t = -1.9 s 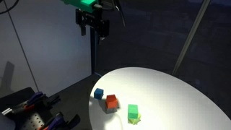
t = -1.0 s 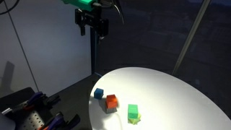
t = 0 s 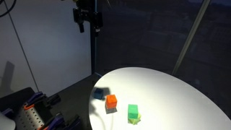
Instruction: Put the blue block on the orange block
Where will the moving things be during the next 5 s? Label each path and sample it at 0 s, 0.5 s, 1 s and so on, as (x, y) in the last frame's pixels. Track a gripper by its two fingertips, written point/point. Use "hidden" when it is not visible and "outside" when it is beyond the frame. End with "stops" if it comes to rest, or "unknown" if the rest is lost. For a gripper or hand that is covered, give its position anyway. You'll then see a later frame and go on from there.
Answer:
gripper: (96, 37)/(83, 33) (95, 39)/(85, 36) (94, 47)/(87, 43) (95, 56)/(87, 52) (96, 63)/(88, 59) (97, 67)/(88, 62) (97, 67)/(88, 63) (97, 69)/(88, 64) (98, 73)/(88, 68) (98, 80)/(87, 75) (98, 85)/(88, 80)

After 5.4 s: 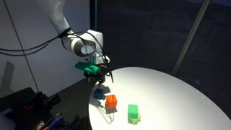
gripper: (99, 87)/(89, 82) (103, 89)/(93, 85) (104, 92)/(93, 87) (104, 93)/(94, 88) (104, 92)/(93, 88) (104, 93)/(93, 88) (103, 93)/(93, 89) (103, 94)/(93, 90) (102, 96)/(92, 92) (100, 97)/(94, 94) (101, 96)/(94, 94)

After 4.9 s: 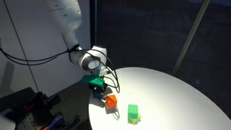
blue block: (98, 94) (99, 90) (99, 87) (100, 85) (101, 85) (102, 87) (104, 88) (108, 90) (111, 92) (111, 93) (111, 94)
gripper: (100, 96)/(94, 94) (100, 95)/(94, 93) (102, 90)/(95, 87) (102, 87)/(95, 84) (103, 88)/(96, 85) (103, 90)/(97, 86) (102, 91)/(98, 85) (106, 93)/(103, 86) (108, 95)/(106, 88) (109, 96)/(107, 90) (109, 97)/(107, 90)

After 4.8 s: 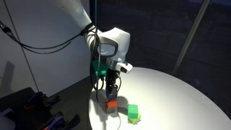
gripper: (109, 97)/(107, 90) (110, 97)/(107, 89) (111, 97)/(107, 87) (110, 95)/(106, 85) (109, 88)/(104, 79) (108, 85)/(102, 77) (108, 85)/(102, 77) (111, 83)/(104, 75) (113, 78)/(106, 70) (113, 71)/(105, 64) (109, 61)/(100, 56)

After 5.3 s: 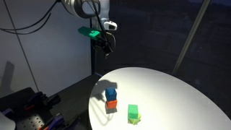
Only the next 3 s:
gripper: (105, 59)/(97, 53) (98, 54)/(88, 49) (94, 49)/(84, 44) (92, 45)/(82, 41) (88, 44)/(78, 39) (84, 42)/(74, 38) (82, 41)/(72, 38)

